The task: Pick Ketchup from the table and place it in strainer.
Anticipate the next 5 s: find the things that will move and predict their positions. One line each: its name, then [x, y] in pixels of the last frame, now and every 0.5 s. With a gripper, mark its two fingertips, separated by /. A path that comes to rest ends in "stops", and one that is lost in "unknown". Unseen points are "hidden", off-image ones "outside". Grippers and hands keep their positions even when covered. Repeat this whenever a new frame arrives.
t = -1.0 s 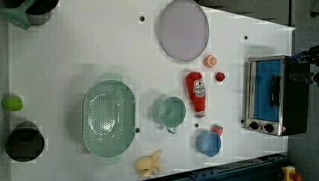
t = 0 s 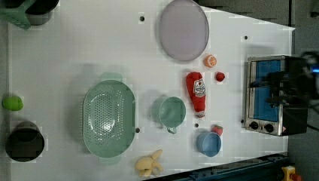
red plush ketchup bottle: [197, 92] [197, 92] [197, 92] [197, 93] [198, 92] [214, 89] [233, 83] [195, 101] [145, 123] [120, 123] [109, 116]
black robot gripper: [251, 85]/[266, 100] [214, 93]/[225, 91] [204, 87]/[216, 87] [193, 94]/[204, 93] [189, 95]/[200, 95] [204, 91]/[214, 91] [219, 86]/[231, 87] [181, 103]/[193, 104] [131, 123]/[144, 125] [118, 123]/[131, 125] [140, 116]/[154, 119]

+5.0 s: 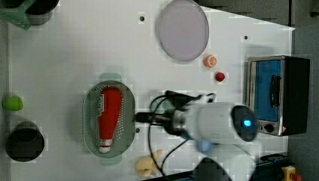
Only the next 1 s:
black robot gripper: [135, 118]/[149, 119] [202, 102]/[215, 114] [270, 86]/[282, 109]

